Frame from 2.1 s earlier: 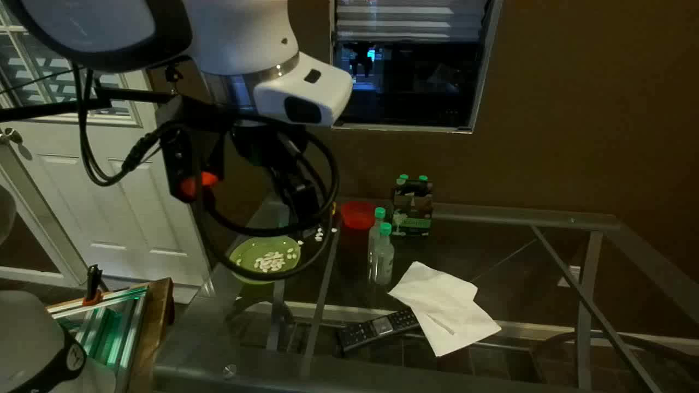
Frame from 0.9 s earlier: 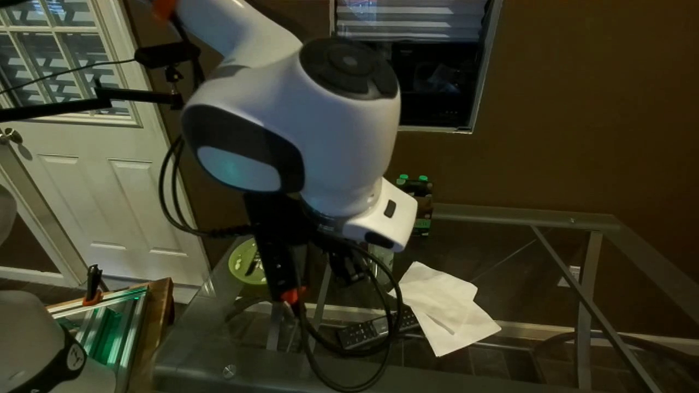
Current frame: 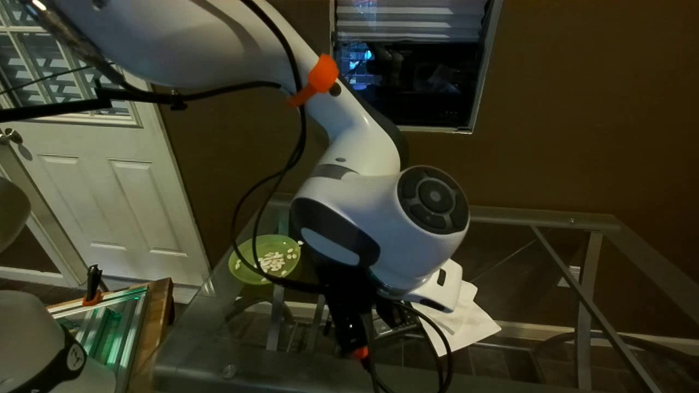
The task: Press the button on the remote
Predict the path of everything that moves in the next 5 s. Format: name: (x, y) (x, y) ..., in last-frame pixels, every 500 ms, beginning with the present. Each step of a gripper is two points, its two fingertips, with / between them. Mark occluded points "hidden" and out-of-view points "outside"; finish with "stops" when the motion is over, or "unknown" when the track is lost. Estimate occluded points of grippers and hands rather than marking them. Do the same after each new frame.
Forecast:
gripper: (372, 304)/(372, 304) (373, 307)/(373, 307) (377, 319)/(377, 319) (379, 320)/(379, 319) (387, 322)/(386, 322) stops

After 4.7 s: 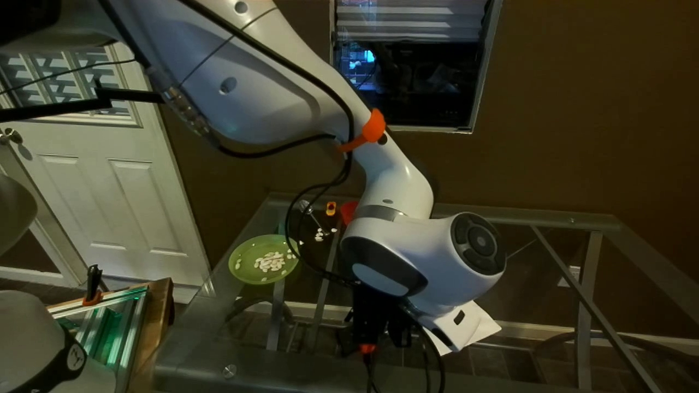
gripper: (386, 322)/(386, 321) (387, 322)/(387, 321) (387, 323)/(387, 323) (388, 325)/(388, 325) (388, 325)/(388, 325) (389, 325)/(389, 324) (381, 302)/(381, 301) (372, 305)/(371, 303) (370, 321)/(363, 294) (373, 328)/(359, 281) (374, 327)/(360, 280)

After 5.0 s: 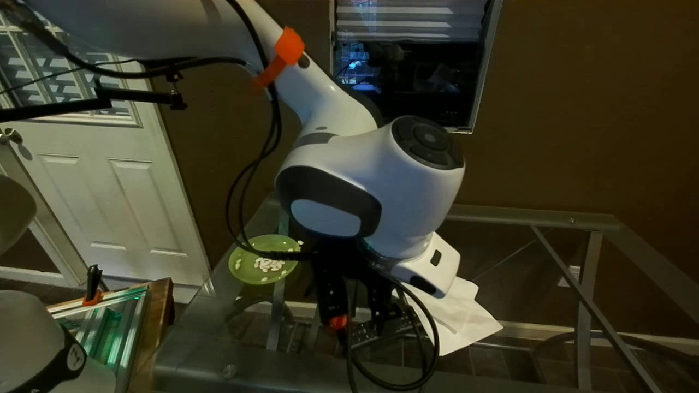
black remote control: (380, 331) (380, 331) (380, 331) (382, 331) (386, 332) (392, 334) stops
gripper: (374, 327)/(360, 280) (377, 323)/(369, 294) (381, 314)/(380, 310) (389, 322)/(389, 321) (395, 321)/(395, 321) (403, 327)/(403, 326) (403, 319)/(403, 318) (399, 304)/(399, 304) (390, 305)/(390, 305) (388, 317)/(385, 306) (397, 334)/(382, 303)

